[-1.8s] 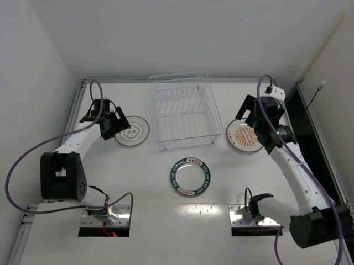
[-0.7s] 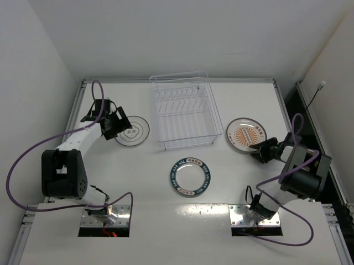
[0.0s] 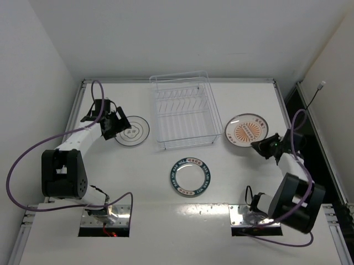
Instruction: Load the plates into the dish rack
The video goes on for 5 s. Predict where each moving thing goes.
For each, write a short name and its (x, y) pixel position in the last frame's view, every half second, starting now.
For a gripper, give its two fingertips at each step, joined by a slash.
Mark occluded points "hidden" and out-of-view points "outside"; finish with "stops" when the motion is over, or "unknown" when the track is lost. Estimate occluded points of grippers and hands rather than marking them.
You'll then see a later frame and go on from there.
orange sunburst plate: (247, 130) (228, 103) (213, 83) hidden hidden (206, 92) (206, 93) (207, 100) (210, 108) (212, 117) (212, 117)
right gripper: (251, 143)/(252, 146) (234, 112)/(236, 115) (218, 88)/(219, 91) (205, 88)/(207, 90) (196, 90)/(200, 90) (199, 94)/(203, 94) (199, 95)/(207, 95) (202, 112)/(212, 113) (207, 138)/(218, 142) (212, 164)/(224, 171) (223, 124)/(234, 130)

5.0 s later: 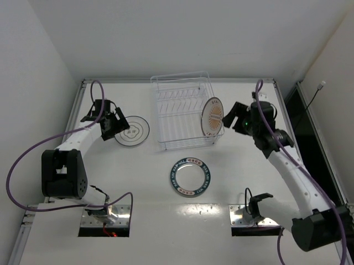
orange sunburst plate: (212, 117) (213, 117) (211, 102) (210, 90) (209, 82) (208, 76) (210, 77) (208, 80) (206, 84) stops
white wire dish rack: (186, 111) (187, 111) (185, 105) (186, 102) stops
right gripper: (223, 123)/(234, 129) (218, 116)/(221, 118) (214, 102)/(217, 104) (211, 92)/(214, 94) (210, 86)/(213, 87) (207, 80)/(210, 81) (209, 80)/(212, 81) (208, 84)/(212, 84) (208, 89)/(213, 90) (213, 106)/(218, 106) (217, 122)/(221, 122)

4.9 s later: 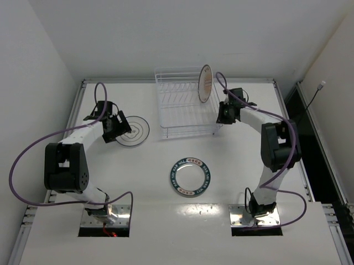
orange sunburst plate: (205, 84) (205, 82) (205, 87) (206, 93) stops
white wire dish rack: (188, 103) (186, 103) (186, 107) (186, 112) stops
right gripper: (217, 122)/(221, 123) (217, 120)/(220, 121) (216, 126)/(219, 127) (215, 132)/(221, 133) (212, 149)/(222, 154) (205, 174)/(214, 182) (201, 175)/(206, 181) (203, 173)/(205, 175) (206, 176)/(208, 179) (202, 180)/(205, 183) (198, 180)/(204, 184)

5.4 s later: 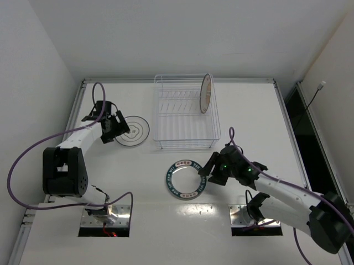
green-rimmed plate: (186, 179) (182, 177) (182, 165) (184, 145) (201, 85) (203, 82) (201, 85) (203, 80) (202, 79) (199, 91) (200, 95)
right gripper: (199, 173)/(209, 181) (193, 177)/(201, 183) (196, 167)/(201, 171) (199, 150)/(203, 152) (199, 95)/(203, 95) (198, 89)/(202, 89) (197, 91)/(201, 91) (197, 88)/(201, 88) (197, 88)/(201, 88) (195, 96)/(199, 96) (194, 92)/(210, 91)

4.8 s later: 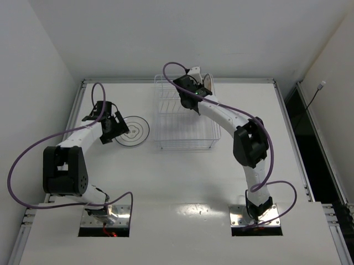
green-rimmed plate: (199, 95) (201, 95) (201, 96) (201, 96) (201, 96) (201, 96) (201, 96) (201, 96) (203, 94) (206, 92) (206, 92)
white plate with thin black rim: (132, 131) (132, 131) (139, 135) (138, 154) (137, 156) (137, 156) (138, 157) (139, 157) (148, 156) (156, 158) (144, 141)
white wire dish rack: (186, 112) (186, 112) (186, 112) (186, 112) (186, 112) (186, 112) (186, 112) (186, 112) (188, 111) (192, 110) (193, 109)
left gripper: (128, 131)/(111, 141) (128, 134)/(111, 144) (127, 135)/(123, 144) (123, 137)/(121, 142) (122, 142)/(119, 145) (123, 145)/(118, 148) (126, 144)/(118, 149) (129, 150)/(121, 155) (134, 153)/(131, 155) (141, 156)/(138, 159) (130, 142)/(127, 144)
right gripper: (195, 99)/(199, 99) (193, 84)/(223, 81) (208, 87)/(221, 91) (211, 95)/(222, 99) (190, 145)/(202, 152) (163, 163)/(172, 172) (160, 164)/(169, 173) (160, 166)/(168, 174) (166, 167)/(174, 175) (172, 167)/(179, 175) (175, 163)/(183, 169)

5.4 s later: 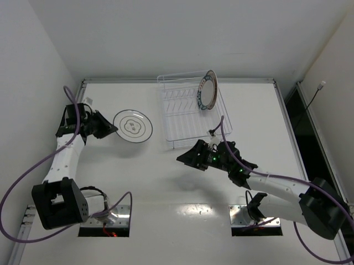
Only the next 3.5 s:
white plate with thin black rim: (133, 126) (150, 126) (165, 124) (186, 101) (211, 62) hidden hidden (200, 93)
left gripper: (118, 129)/(116, 131) (134, 129)/(132, 131) (148, 128)/(143, 132) (146, 126)/(139, 131) (126, 132)/(119, 135) (124, 139)/(117, 143) stops
right gripper: (176, 159)/(185, 164) (169, 145)/(176, 151) (167, 134)/(174, 139) (185, 112)/(190, 115) (205, 87)/(209, 88) (198, 94)/(202, 94) (197, 98)/(205, 99) (196, 101)/(207, 103)

